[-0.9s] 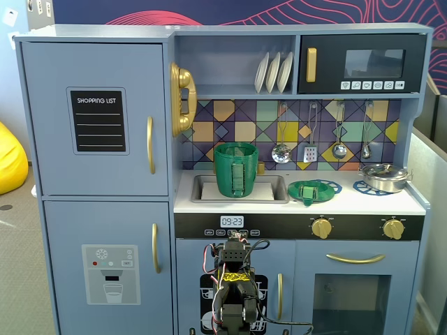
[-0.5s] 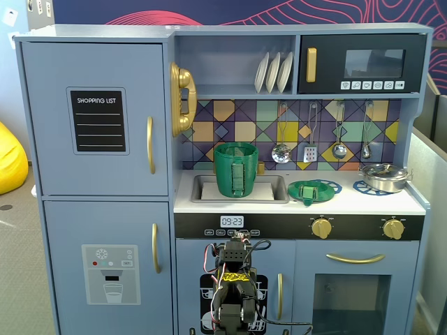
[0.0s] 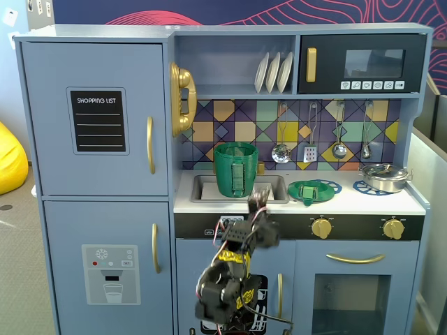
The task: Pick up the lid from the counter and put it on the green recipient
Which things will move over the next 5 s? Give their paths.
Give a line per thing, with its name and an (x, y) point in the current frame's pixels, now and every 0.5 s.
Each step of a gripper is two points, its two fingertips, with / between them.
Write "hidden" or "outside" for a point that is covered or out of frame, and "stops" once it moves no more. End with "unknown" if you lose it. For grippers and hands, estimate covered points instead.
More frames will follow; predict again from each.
green plastic lid: (311, 191) (311, 191) (311, 191) (311, 191) (312, 191) (283, 165) (249, 140) (234, 142) (235, 147) stops
black robot gripper: (257, 225)/(276, 226) (281, 208)/(301, 208) (301, 194)/(320, 194) (303, 193)/(320, 193) (306, 192)/(319, 191) (278, 166)/(289, 166) (246, 142)/(256, 142) (234, 143)/(244, 143) (234, 147)/(246, 147) (233, 158)/(249, 158) (235, 209)/(246, 209)

